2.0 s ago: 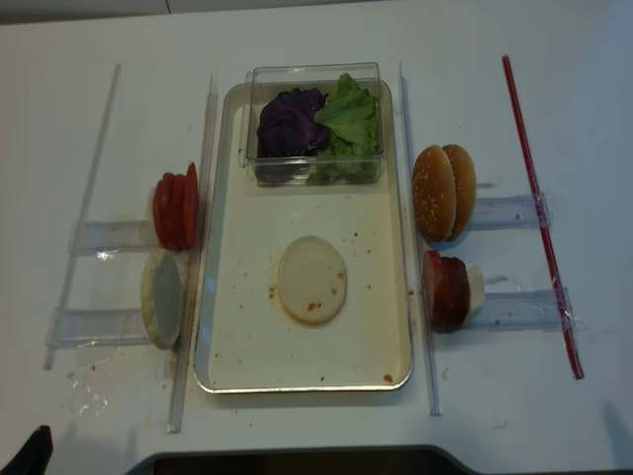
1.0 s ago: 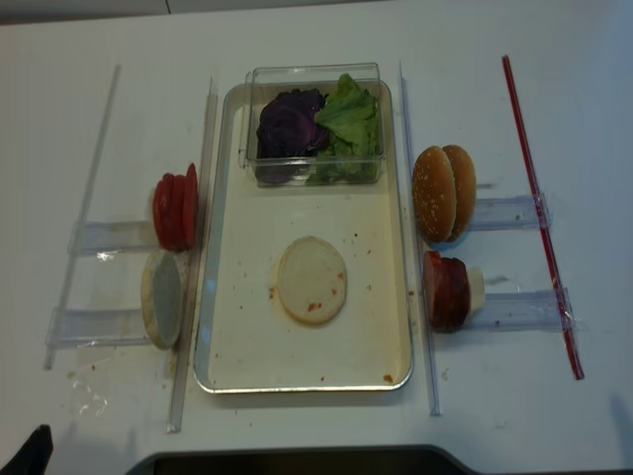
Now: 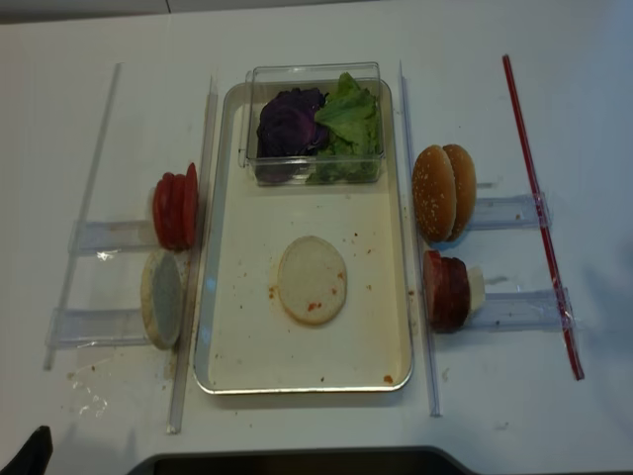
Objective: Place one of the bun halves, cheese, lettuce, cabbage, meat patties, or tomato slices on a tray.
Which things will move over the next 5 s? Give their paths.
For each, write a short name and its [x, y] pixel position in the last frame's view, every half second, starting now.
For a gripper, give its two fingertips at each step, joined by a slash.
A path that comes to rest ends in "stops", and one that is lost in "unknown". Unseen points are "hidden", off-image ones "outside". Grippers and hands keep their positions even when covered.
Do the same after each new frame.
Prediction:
right gripper: outside [600, 53]/[596, 47] outside outside [378, 58]/[367, 46] [369, 78]/[357, 68] [360, 104]/[348, 95] [354, 126]/[340, 119] [359, 139]/[342, 132] [363, 148]/[342, 140] [368, 155]/[343, 147]

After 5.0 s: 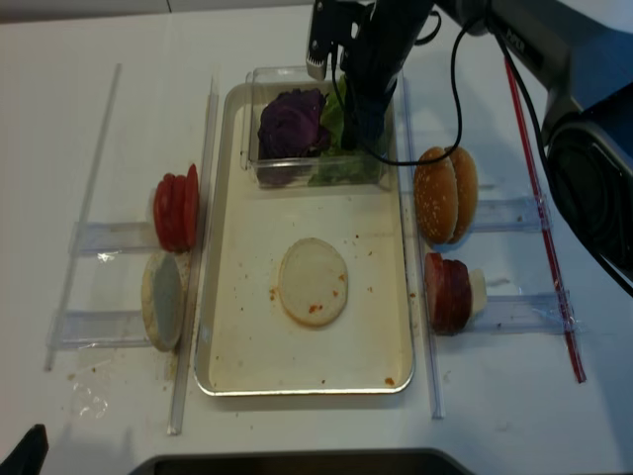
green lettuce leaf: [350, 125] [351, 124] [352, 124] [351, 122] [351, 122] [351, 124] [352, 124] [351, 121] [348, 111] [343, 119] [338, 128]
right gripper: [368, 155]/[343, 147] [364, 154]/[347, 146] [361, 152]/[353, 147] [361, 146]/[347, 139] [363, 148]/[344, 140] [364, 152]/[347, 146] [361, 152]/[354, 148] [362, 143]/[356, 139] [366, 113]/[360, 109] [361, 128]/[356, 123] [357, 144]/[351, 138]

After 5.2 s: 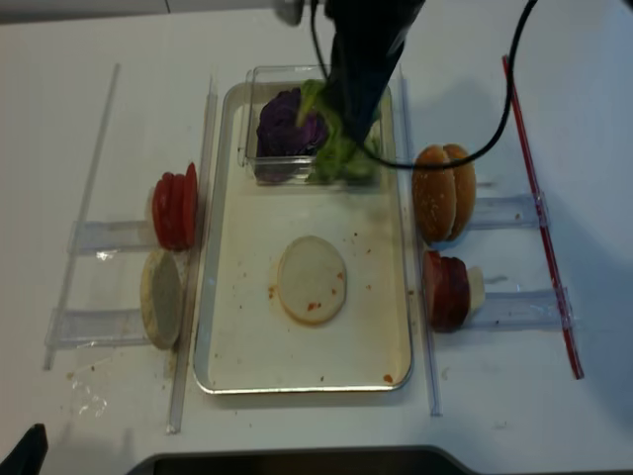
green lettuce leaf: [336, 131] [326, 170] [315, 210] [305, 250] [308, 267] [312, 282] stops
right gripper: [356, 148]/[350, 142] [343, 188]/[337, 182] [331, 227]/[325, 222] [318, 266]/[312, 262] [322, 282]/[310, 270] [326, 298]/[308, 277] [315, 284]/[296, 263] [306, 274]/[285, 258] [287, 233]/[281, 218] [291, 207]/[316, 186] [317, 174]/[360, 150]

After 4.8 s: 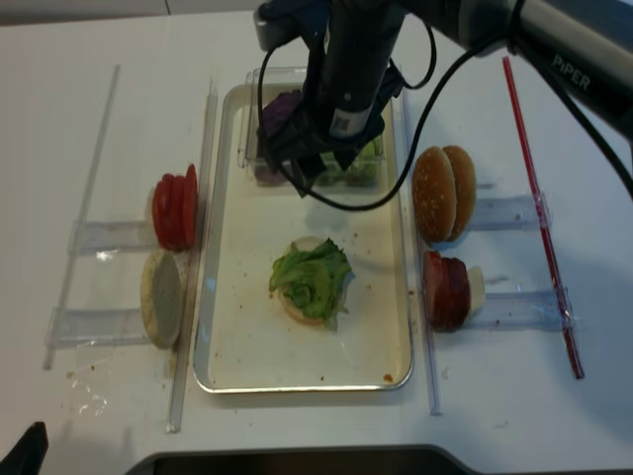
right gripper: [302, 197]/[344, 170] [344, 139]/[386, 120] [454, 72]/[497, 57] [538, 49]/[586, 42] [561, 67]/[611, 61] [605, 112]/[626, 108] outside outside outside outside outside

